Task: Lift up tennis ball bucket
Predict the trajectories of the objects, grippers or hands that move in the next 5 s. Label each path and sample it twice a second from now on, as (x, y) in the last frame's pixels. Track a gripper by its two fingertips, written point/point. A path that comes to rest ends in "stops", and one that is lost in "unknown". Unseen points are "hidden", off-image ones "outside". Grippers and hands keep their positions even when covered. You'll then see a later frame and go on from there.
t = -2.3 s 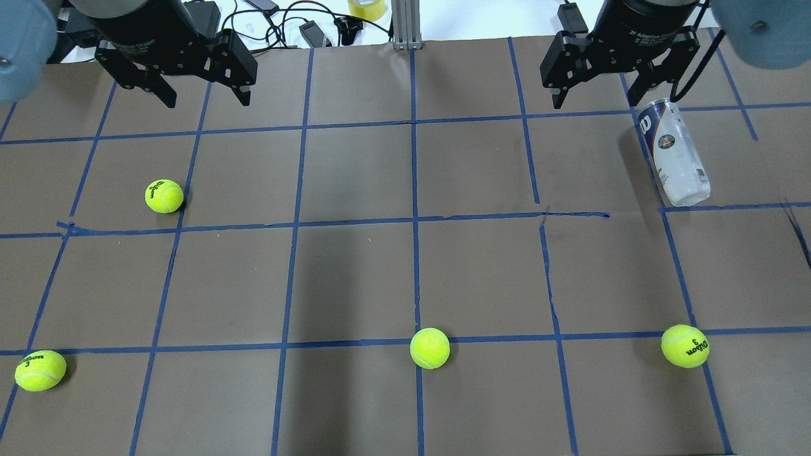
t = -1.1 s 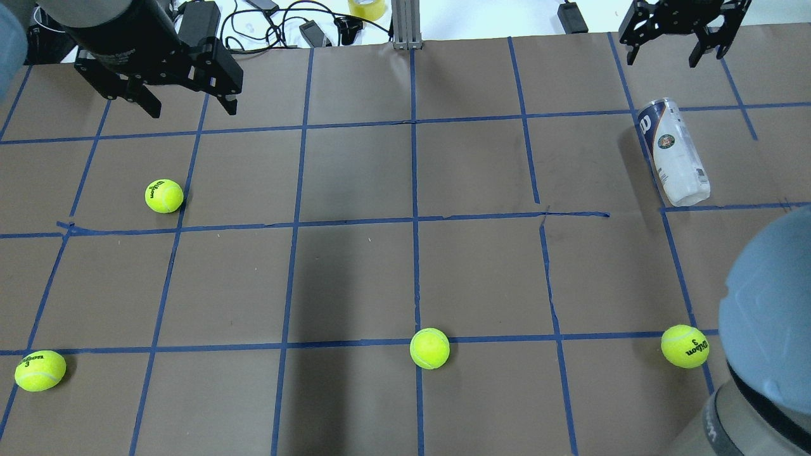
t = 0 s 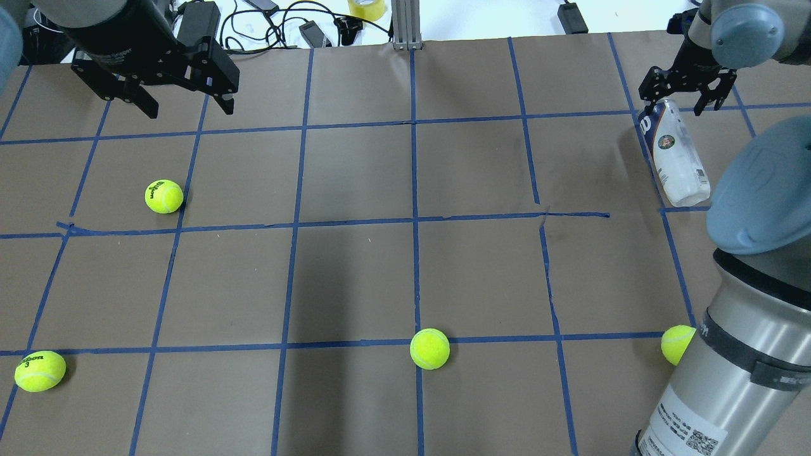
white and blue tennis ball can: (674, 152) (674, 152) (674, 152) (674, 152) (674, 152) (675, 152) (680, 152) (675, 148) (619, 151) (569, 162) (495, 190)
robot's left gripper: (157, 112)/(226, 107) (150, 111)/(220, 105) (149, 111)/(219, 106) (149, 111)/(219, 106) (149, 111)/(219, 106) (149, 111)/(219, 106) (149, 111)/(219, 106) (149, 111)/(219, 106) (148, 111)/(217, 105) (153, 118)/(220, 114) (159, 134)/(224, 130)
robot's right gripper: (649, 114)/(694, 113) (642, 119)/(684, 114) (635, 119)/(673, 111) (634, 121)/(672, 114) (634, 121)/(674, 116) (638, 123)/(678, 120) (645, 123)/(678, 120) (632, 114)/(666, 110) (572, 117)/(607, 110) (495, 142)/(528, 127) (424, 184)/(451, 161)

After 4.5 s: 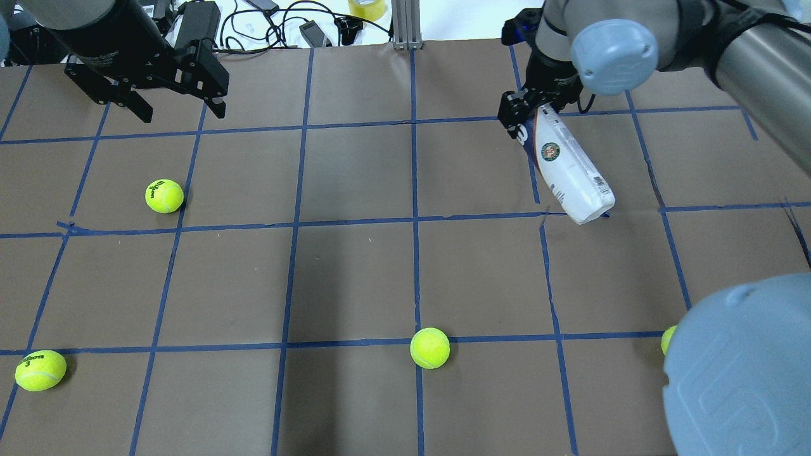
white and blue tennis ball can: (565, 163) (491, 192) (443, 218) (424, 209) (406, 211) (391, 212) (383, 214) stops
robot's left gripper: (153, 119)/(220, 115) (159, 135)/(225, 131) (156, 133)/(222, 128) (161, 133)/(225, 130) (159, 136)/(223, 134) (160, 133)/(223, 131) (162, 120)/(224, 117) (166, 120)/(226, 112) (188, 155)/(234, 135) (255, 190)/(286, 167) (292, 199)/(314, 180)
robot's right gripper: (488, 145)/(520, 130) (418, 189)/(444, 165) (385, 221)/(400, 192) (374, 227)/(377, 196) (359, 234)/(360, 203) (345, 235)/(346, 203) (346, 226)/(346, 185) (370, 207)/(372, 165) (415, 177)/(424, 135) (450, 162)/(477, 121) (500, 131)/(553, 104)

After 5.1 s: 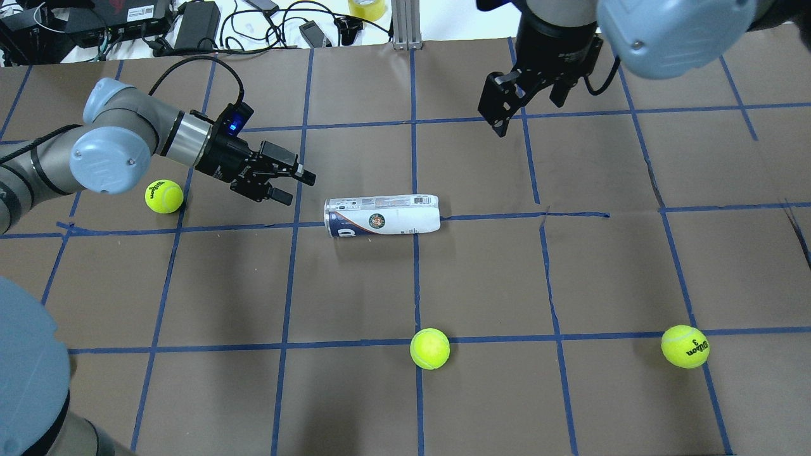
white and blue tennis ball can: (381, 215) (381, 215) (381, 215) (384, 214) (383, 207) (376, 193) (354, 154) (333, 133) (336, 129) (345, 130) (347, 128)
robot's left gripper: (296, 201)/(317, 182) (316, 206)/(333, 187) (333, 214)/(350, 196) (343, 213)/(357, 198) (353, 202)/(355, 199) (350, 176)/(351, 174) (339, 133)/(341, 132) (332, 116)/(335, 116) (340, 116)/(343, 118) (351, 126)/(353, 127) (347, 124)/(366, 132)
robot's right gripper: (512, 125)/(568, 103) (537, 101)/(603, 93) (559, 97)/(631, 97) (561, 109)/(632, 113) (549, 118)/(618, 117) (545, 107)/(613, 107) stops

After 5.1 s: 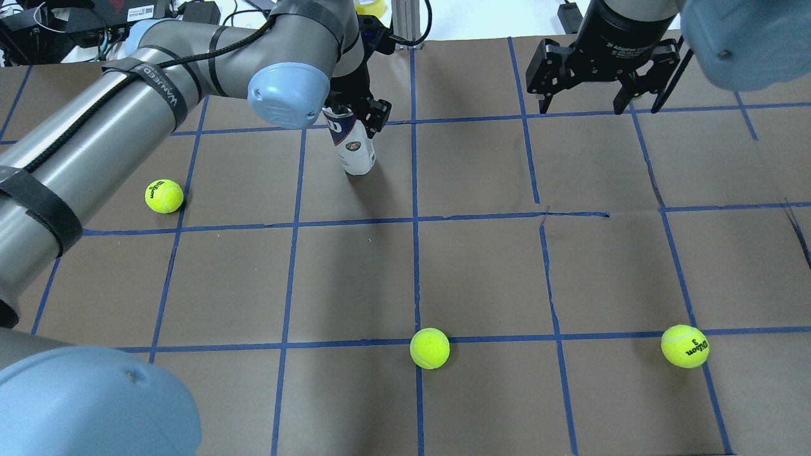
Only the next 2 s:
robot's left gripper: (345, 119)/(370, 130) (324, 74)/(371, 93) (273, 81)/(333, 87) (199, 133)/(263, 128) (191, 144)/(256, 138)
robot's right gripper: (544, 109)/(612, 110) (544, 103)/(612, 103) (546, 89)/(613, 90) stops

